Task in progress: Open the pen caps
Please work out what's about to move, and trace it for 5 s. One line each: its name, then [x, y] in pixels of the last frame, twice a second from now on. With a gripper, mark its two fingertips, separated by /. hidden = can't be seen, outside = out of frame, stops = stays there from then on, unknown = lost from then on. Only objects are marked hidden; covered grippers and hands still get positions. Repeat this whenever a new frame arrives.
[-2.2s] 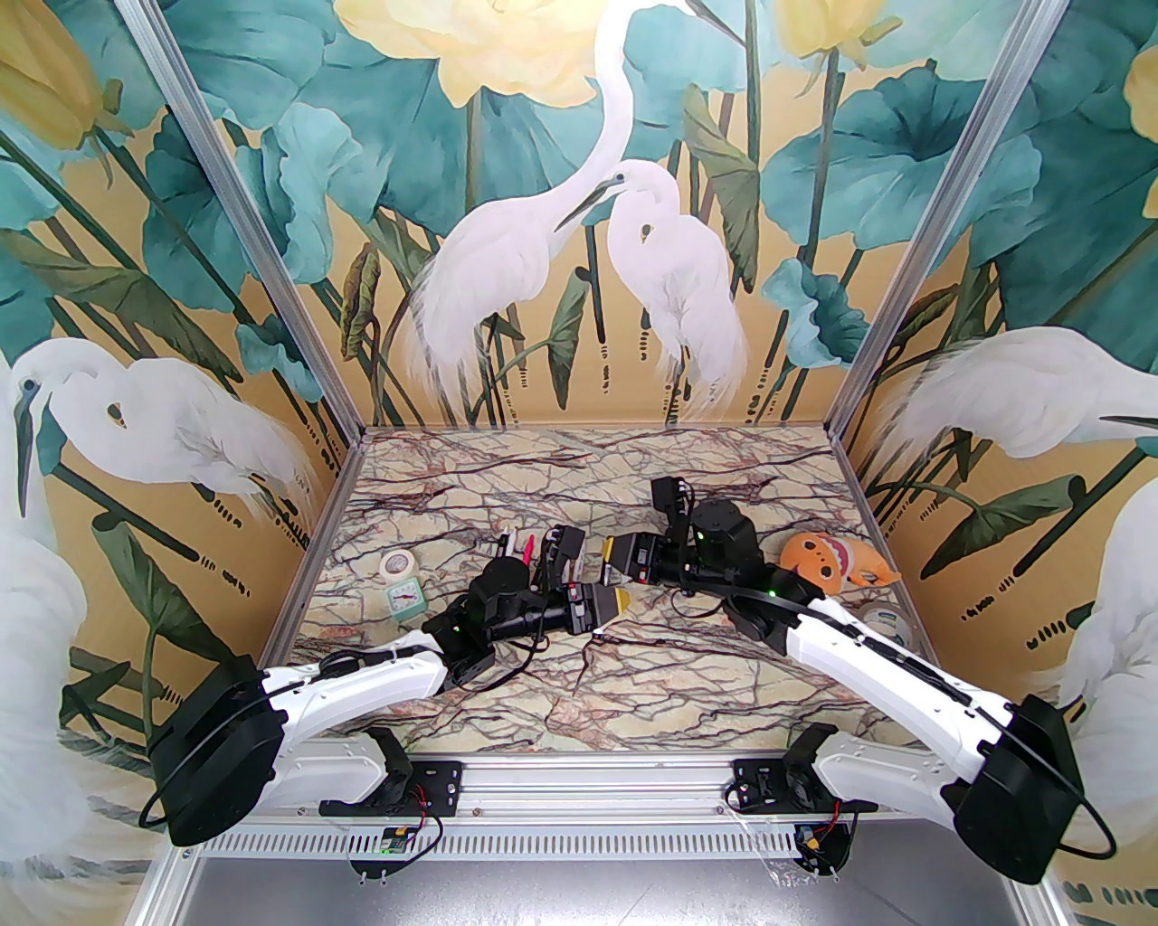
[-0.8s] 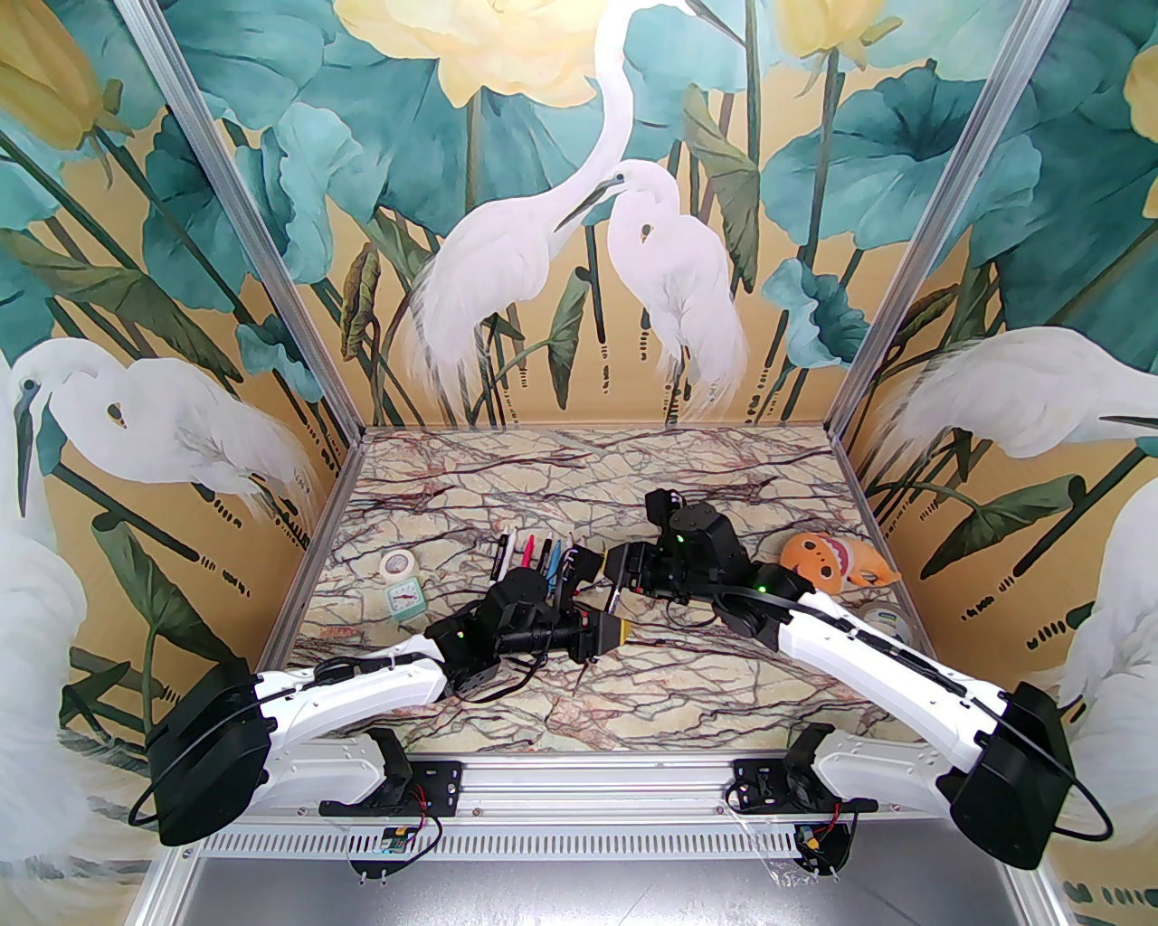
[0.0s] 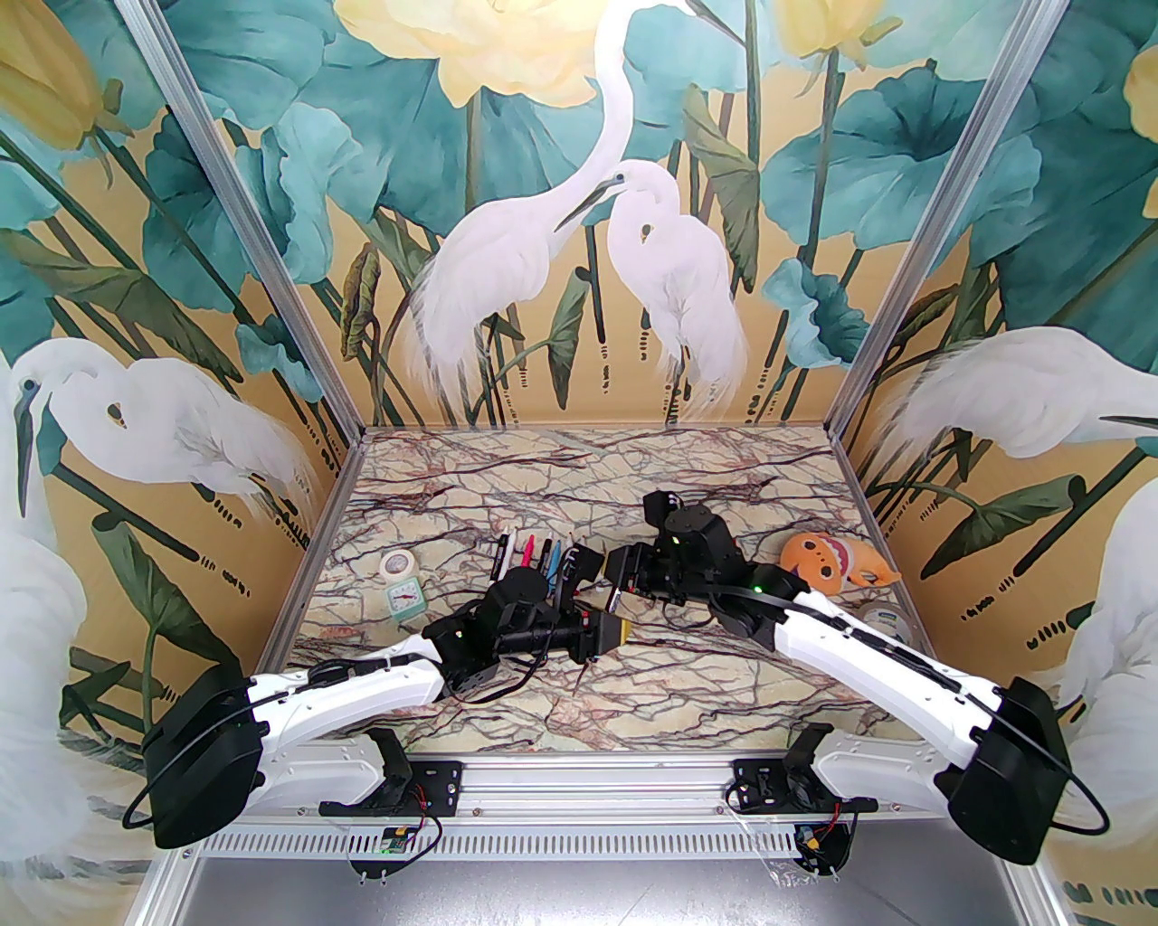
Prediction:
white marker pen: [608, 609] [621, 611] [628, 611] [628, 621] [628, 631] [619, 626] [607, 617] [596, 608] stops
black pen cap: [619, 577] [635, 579] [644, 579] [662, 574] [680, 569] hidden hidden hidden hidden [742, 552] [742, 552]
left gripper: [630, 629]/[624, 635] [642, 633]/[637, 638] [653, 631]/[648, 637] [648, 644]/[643, 650] [643, 658]/[638, 663] [634, 653]/[628, 658] [623, 644]/[617, 649] [612, 635]/[607, 640] stops
right gripper: [604, 564]/[606, 570] [619, 564]/[621, 570] [626, 562]/[628, 568] [645, 556]/[647, 561] [664, 549]/[666, 555] [686, 546]/[689, 551] [709, 544]/[714, 548] [732, 541]/[739, 545] stops

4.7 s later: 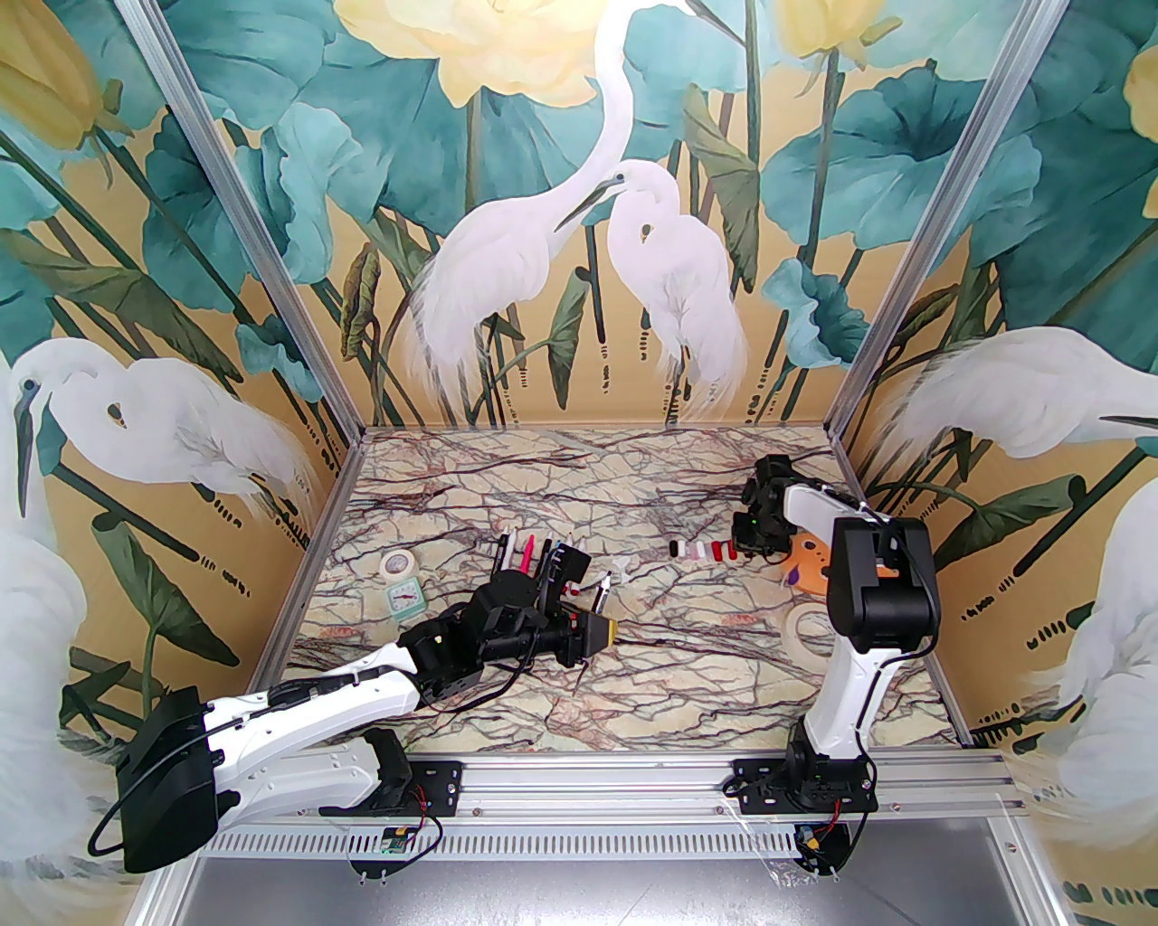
white marker pen: [597, 604] [597, 604] [595, 606] [590, 602] hidden hidden hidden hidden [592, 566] stops
left gripper: [615, 631]/[610, 637] [617, 631]/[612, 637] [613, 633]/[608, 638] [609, 616]/[603, 620] [621, 594]/[612, 595] [614, 581]/[605, 580] [603, 574]/[593, 572] [599, 573]/[589, 572] [599, 573]/[587, 572] [604, 559]/[587, 557] [586, 545]/[571, 549]
right gripper: [736, 546]/[746, 548] [733, 544]/[747, 548] [733, 534]/[746, 539] [710, 553]/[717, 563] [698, 589]/[705, 598] [706, 608]/[711, 617] stops

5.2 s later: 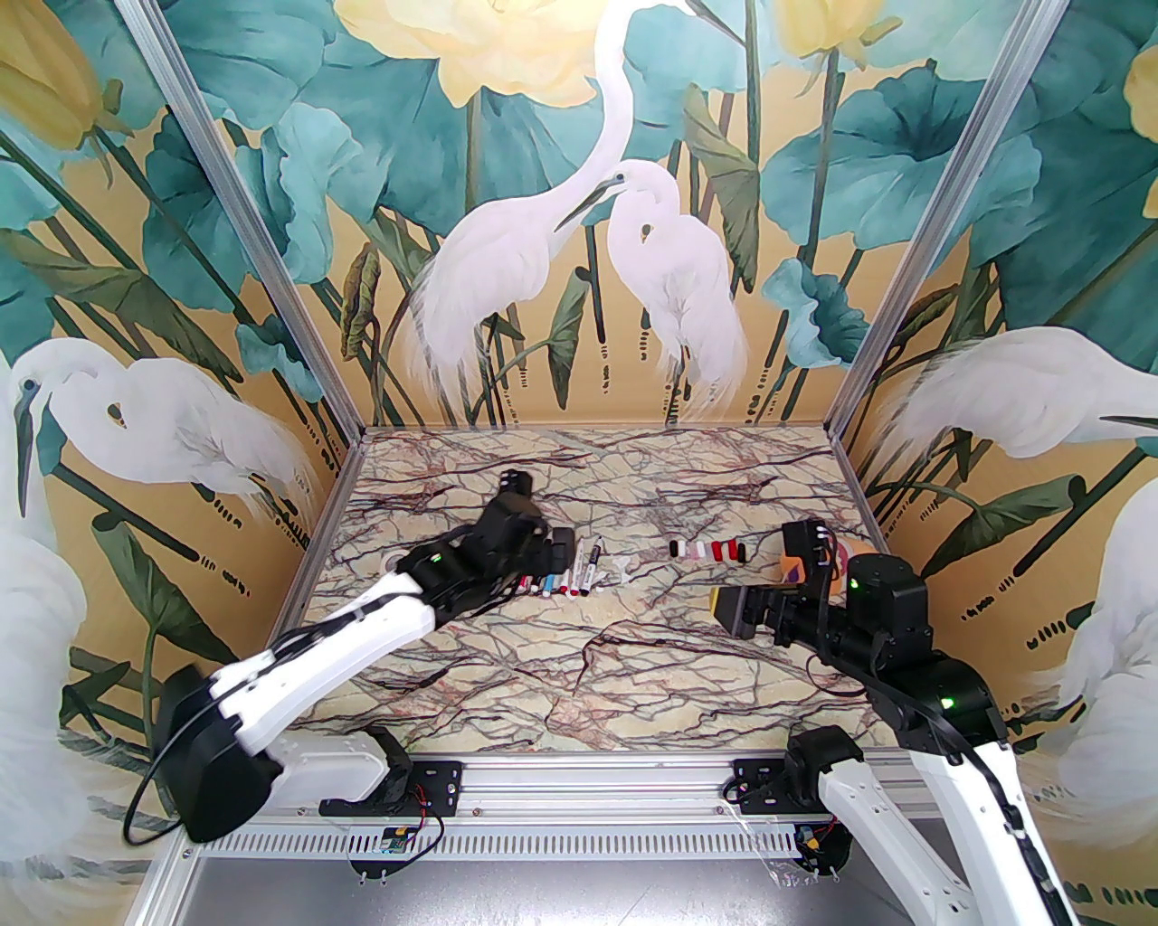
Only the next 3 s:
left gripper: [572, 544]/[559, 552] [510, 553]/[501, 566] [462, 559]/[455, 577] [465, 551]/[459, 573] [465, 539]/[460, 564] [458, 530]/[454, 553] [458, 530]/[454, 553]
right gripper: [711, 599]/[717, 609] [717, 575]/[722, 589] [723, 553]/[727, 572] [728, 547]/[732, 569] [731, 548]/[733, 572] [735, 539]/[735, 562] [731, 532]/[731, 555]

